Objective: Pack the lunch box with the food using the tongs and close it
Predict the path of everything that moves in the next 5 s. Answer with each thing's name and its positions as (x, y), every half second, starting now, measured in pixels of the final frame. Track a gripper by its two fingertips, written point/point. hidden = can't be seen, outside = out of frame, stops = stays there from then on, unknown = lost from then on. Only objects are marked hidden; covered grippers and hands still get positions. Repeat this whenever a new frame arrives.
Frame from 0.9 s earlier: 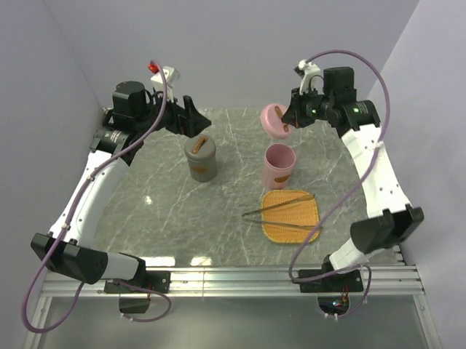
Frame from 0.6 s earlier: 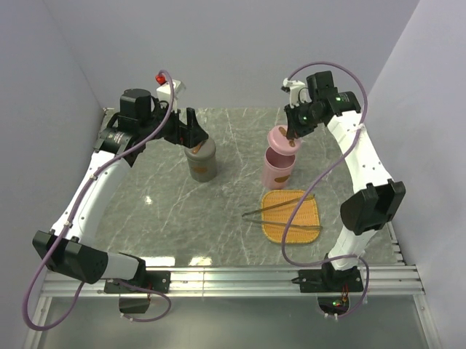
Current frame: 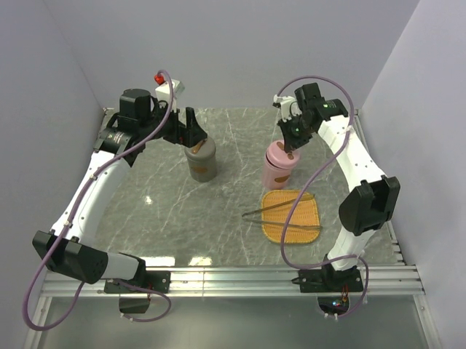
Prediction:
pink lid with brown strap: (282, 154) (280, 155) (280, 155) (278, 158) (272, 157) (257, 155) (242, 151) (235, 148) stops
pink cylindrical lunch box: (278, 167) (278, 167) (278, 167) (276, 169) (270, 168) (257, 168) (242, 164) (235, 161) stops
robot's left gripper: (186, 127)/(206, 135) (185, 127)/(206, 134) (185, 127)/(206, 134) (185, 129)/(206, 136) (185, 130)/(206, 137) (184, 130)/(205, 137) (183, 131)/(204, 137) (180, 131)/(201, 137) (177, 133)/(198, 139) (170, 140)/(191, 145) (160, 160)/(183, 166)
robot's right gripper: (286, 151)/(286, 151) (282, 152)/(282, 152) (282, 153)/(282, 153) (279, 155)/(279, 155) (275, 154)/(275, 154) (259, 154)/(259, 154) (241, 148)/(241, 148) (233, 146)/(234, 145) (229, 146)/(237, 141) (255, 132)/(270, 123) (286, 185)/(302, 177)

